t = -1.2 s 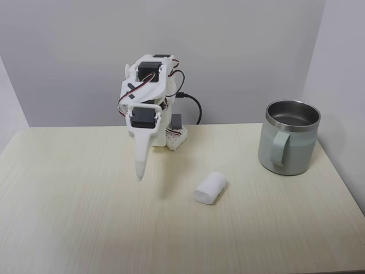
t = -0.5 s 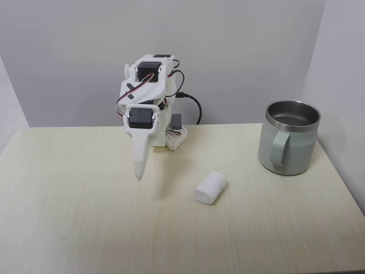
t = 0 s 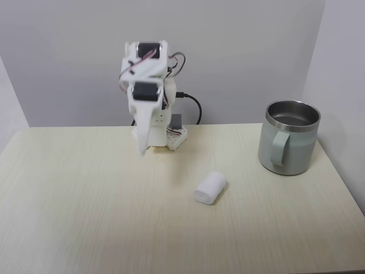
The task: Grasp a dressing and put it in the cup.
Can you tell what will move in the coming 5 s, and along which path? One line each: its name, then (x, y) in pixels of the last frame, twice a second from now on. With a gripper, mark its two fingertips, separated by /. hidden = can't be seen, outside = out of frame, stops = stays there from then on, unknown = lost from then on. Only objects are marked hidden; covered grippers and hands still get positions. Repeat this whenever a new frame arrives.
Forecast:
white rolled gauze dressing: (210, 188) (210, 188) (210, 188) (210, 188) (207, 187) (205, 170) (223, 140) (261, 119) (299, 98) hidden hidden
white robot gripper: (142, 154)/(143, 155) (160, 162)/(170, 167) (179, 170)/(197, 178) (197, 179)/(225, 190) (197, 184)/(219, 196) (199, 168)/(214, 174) (216, 139)/(232, 143) (254, 121)/(269, 122) (292, 103)/(305, 100) (292, 100)/(311, 95) (290, 93)/(318, 86)

